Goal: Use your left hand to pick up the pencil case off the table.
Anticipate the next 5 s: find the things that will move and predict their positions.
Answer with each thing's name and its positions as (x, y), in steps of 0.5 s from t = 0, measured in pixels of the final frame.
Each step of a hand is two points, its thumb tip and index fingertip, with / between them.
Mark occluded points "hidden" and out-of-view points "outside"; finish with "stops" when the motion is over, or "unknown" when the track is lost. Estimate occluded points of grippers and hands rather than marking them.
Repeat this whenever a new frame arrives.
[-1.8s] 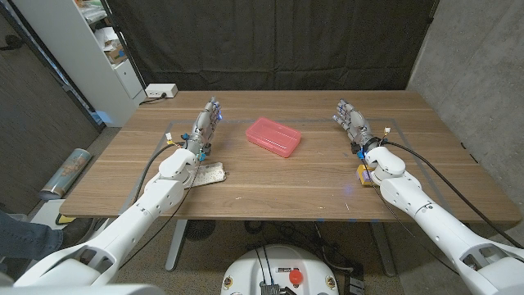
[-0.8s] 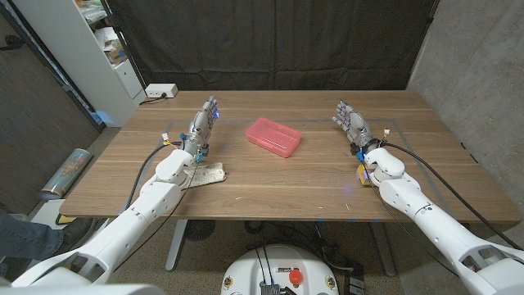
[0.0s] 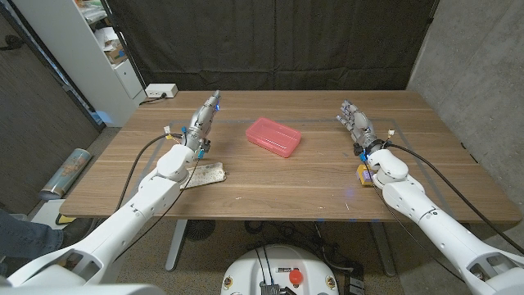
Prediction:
left robot hand: (218, 93)/(218, 91) (223, 89)/(223, 88) (228, 87)/(226, 83) (233, 84)/(229, 79) (238, 85)/(234, 77) (244, 88)/(238, 77) (248, 90)/(241, 76) (251, 93)/(243, 76) (254, 95)/(246, 76) (259, 100)/(253, 79) (264, 105)/(259, 81)

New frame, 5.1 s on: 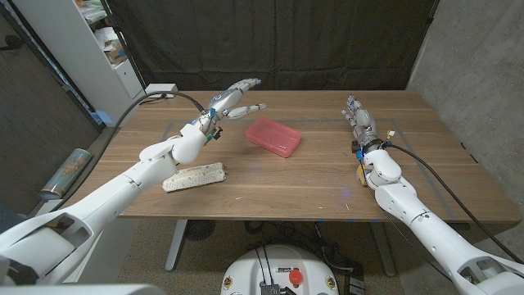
left robot hand: (265, 106)/(260, 82) (267, 111)/(264, 85) (268, 117)/(268, 88) (270, 122)/(272, 91) (272, 127)/(276, 95) (272, 131)/(279, 99) (270, 135)/(279, 104) (267, 140)/(280, 109) (266, 143)/(281, 112) (264, 145)/(283, 114) (266, 146)/(286, 114)

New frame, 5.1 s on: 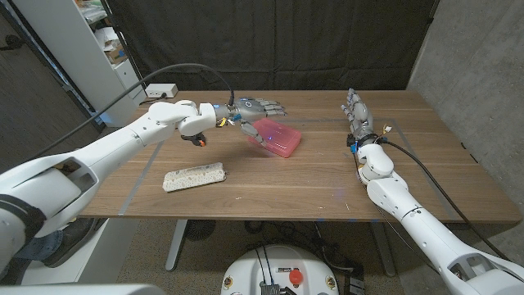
left robot hand: (266, 146)/(287, 114) (269, 147)/(292, 117) (273, 153)/(295, 125) (276, 157)/(297, 128) (278, 159)/(299, 131) (280, 159)/(301, 133) (281, 157)/(301, 133) (281, 157)/(300, 132) (280, 157)/(299, 132) stops

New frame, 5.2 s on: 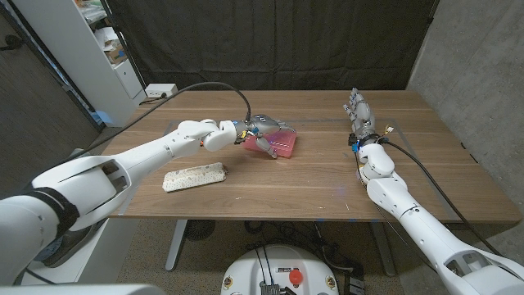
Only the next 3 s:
pink translucent pencil case: (270, 140) (271, 136) (271, 132) (272, 128) (274, 124) (276, 120) (277, 114)
left robot hand: (276, 157)/(295, 131) (277, 153)/(296, 127) (277, 149)/(297, 122) (279, 145)/(299, 118) (281, 141)/(301, 114) (283, 137)/(303, 109) (284, 131)/(305, 104)
right robot hand: (356, 95)/(355, 88) (358, 95)/(356, 87) (359, 94)/(357, 87) (362, 94)/(360, 87) (365, 94)/(362, 86) stops

